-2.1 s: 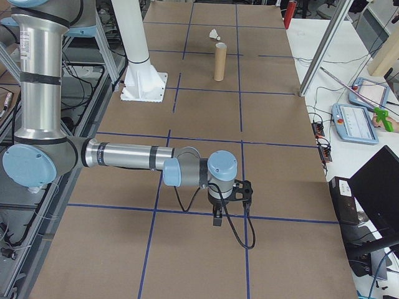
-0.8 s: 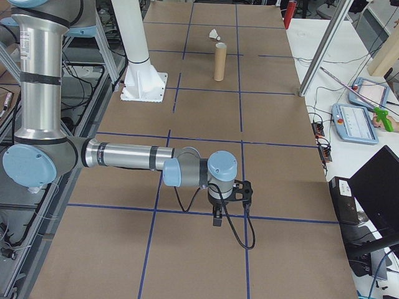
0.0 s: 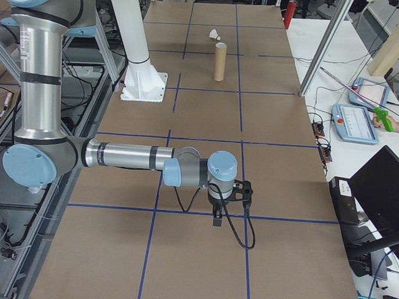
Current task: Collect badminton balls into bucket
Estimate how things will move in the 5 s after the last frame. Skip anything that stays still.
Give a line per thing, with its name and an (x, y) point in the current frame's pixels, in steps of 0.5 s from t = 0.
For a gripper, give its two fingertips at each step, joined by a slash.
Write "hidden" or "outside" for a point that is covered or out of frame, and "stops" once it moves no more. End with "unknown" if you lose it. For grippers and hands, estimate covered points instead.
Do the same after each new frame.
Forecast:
white shuttlecock: (214, 35) (214, 35) (214, 35) (214, 35) (214, 35) (214, 35) (213, 35) (210, 34) (208, 30) (207, 23) (209, 19)
left gripper: outside (213, 9)/(216, 8) (211, 14)/(215, 13) (209, 21)/(214, 19) (209, 26)/(214, 24) (211, 31)/(216, 29) (210, 33)/(215, 31) (209, 33)/(212, 32) (208, 28)/(210, 28) (207, 21)/(210, 20) (208, 17)/(211, 16)

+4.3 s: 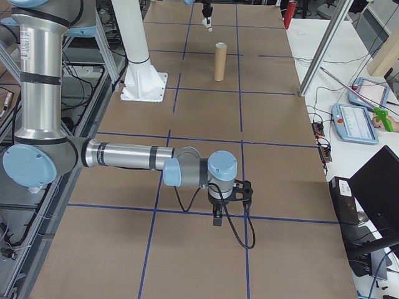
white shuttlecock: (207, 24) (208, 20) (210, 16) (211, 14) (215, 19) (217, 25) (219, 29) (221, 34) (222, 39) (221, 42) (221, 45)
left gripper: (207, 22)/(209, 22) (208, 18)/(210, 18) (209, 14)/(211, 14) (210, 13)/(212, 12) (213, 19)/(215, 18) (215, 26)/(217, 24) (216, 30)/(219, 29) (218, 35)/(220, 34) (219, 39)/(221, 37) (219, 37)/(221, 34) (219, 34)/(220, 32)

